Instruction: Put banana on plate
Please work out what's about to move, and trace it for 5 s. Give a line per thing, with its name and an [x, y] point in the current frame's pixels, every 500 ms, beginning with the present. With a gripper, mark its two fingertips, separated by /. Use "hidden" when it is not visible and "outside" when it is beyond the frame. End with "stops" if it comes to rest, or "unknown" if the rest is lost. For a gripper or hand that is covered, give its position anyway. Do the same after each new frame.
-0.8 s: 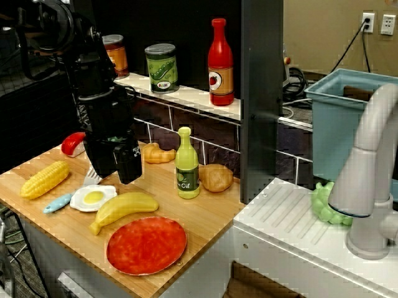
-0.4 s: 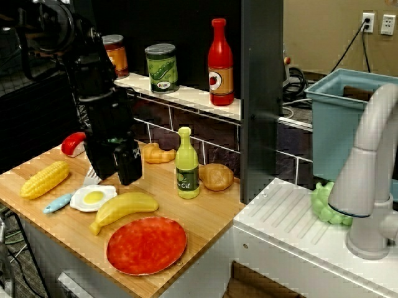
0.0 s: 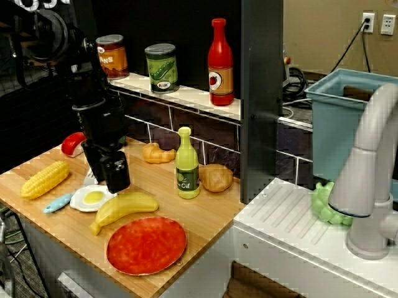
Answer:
yellow toy banana: [123, 207] [123, 207] [123, 207] [123, 207] [123, 207] [124, 209] [121, 209] [116, 193] [109, 197] [106, 211] [127, 234]
black robot gripper: [120, 189]/[103, 179] [110, 184]/[101, 175] [113, 193]/[103, 183] [116, 202]/[105, 191] [118, 212]/[105, 202] [111, 224]/[98, 214] [106, 227]/[96, 220] [98, 210]/[89, 204] [89, 214]/[80, 207] [84, 228]/[75, 220] [104, 253]/[94, 243]

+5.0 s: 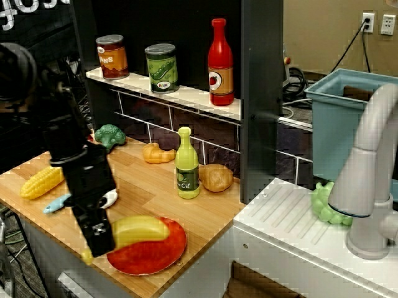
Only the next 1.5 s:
yellow toy banana: [127, 234] [134, 230] stops
black robot gripper: [104, 253]/[94, 243] [113, 246]/[102, 238] [118, 246]/[106, 236] [117, 255]/[103, 242]

